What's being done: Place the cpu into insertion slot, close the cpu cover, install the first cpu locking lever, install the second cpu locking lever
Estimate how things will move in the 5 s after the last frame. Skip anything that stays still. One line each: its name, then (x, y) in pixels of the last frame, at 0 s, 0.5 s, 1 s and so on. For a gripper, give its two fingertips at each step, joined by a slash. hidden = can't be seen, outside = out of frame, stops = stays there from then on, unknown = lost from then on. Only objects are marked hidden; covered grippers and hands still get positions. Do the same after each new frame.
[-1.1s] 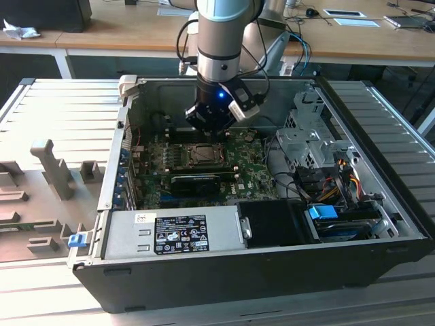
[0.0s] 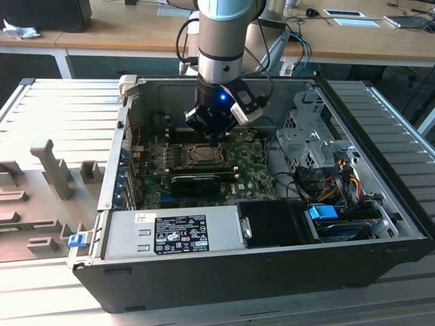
gripper: (213, 146)/(213, 146) (214, 143)/(213, 143) (214, 146)/(214, 146) (215, 150)/(215, 150) (214, 155)/(214, 155) (210, 158)/(210, 158) (198, 160)/(198, 160) (196, 163)/(196, 163) (193, 165)/(193, 165) (191, 166)/(191, 166) (189, 165)/(189, 165)

